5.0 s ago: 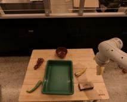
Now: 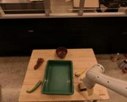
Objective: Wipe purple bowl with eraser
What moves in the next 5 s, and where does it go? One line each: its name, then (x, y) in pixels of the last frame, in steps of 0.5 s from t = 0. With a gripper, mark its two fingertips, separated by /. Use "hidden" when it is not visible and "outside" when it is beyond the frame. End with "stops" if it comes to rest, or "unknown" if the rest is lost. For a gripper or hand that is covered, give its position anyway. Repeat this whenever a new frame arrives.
black and white board eraser: (86, 86) (86, 84) (85, 82) (85, 80) (84, 78) (84, 76) (84, 74) (83, 72) (83, 70) (83, 68) (82, 66)
robot's right gripper: (89, 94)/(80, 80) (88, 94)/(81, 82) (86, 91)/(83, 86) (85, 86)/(85, 85) (86, 84)/(85, 83) (85, 82)/(85, 81) (85, 80)/(85, 79) (84, 77)/(83, 76) (83, 73)/(82, 73) (82, 69)/(81, 68) (79, 65)/(79, 64)

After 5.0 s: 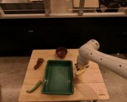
black and white board eraser: (82, 66) (81, 64) (79, 63) (78, 62) (76, 60) (75, 59) (73, 57) (72, 56) (70, 55) (69, 53) (68, 52)
robot's right gripper: (79, 65)/(79, 64) (76, 62)/(76, 61) (74, 60)/(74, 59) (71, 58)/(71, 58) (69, 57)/(68, 56) (67, 55)/(67, 54) (67, 54)/(67, 53) (66, 53)/(66, 52) (66, 52)/(65, 52) (66, 52)/(66, 51) (65, 51)/(65, 51)

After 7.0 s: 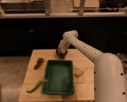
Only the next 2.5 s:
black and white board eraser: (62, 51) (60, 52) (59, 52) (62, 54) (62, 53) (60, 52)
robot's right gripper: (60, 50)/(60, 49) (58, 50)/(58, 49) (57, 51)/(56, 51) (60, 53)/(59, 53) (61, 51)/(60, 51) (59, 51)/(59, 50)

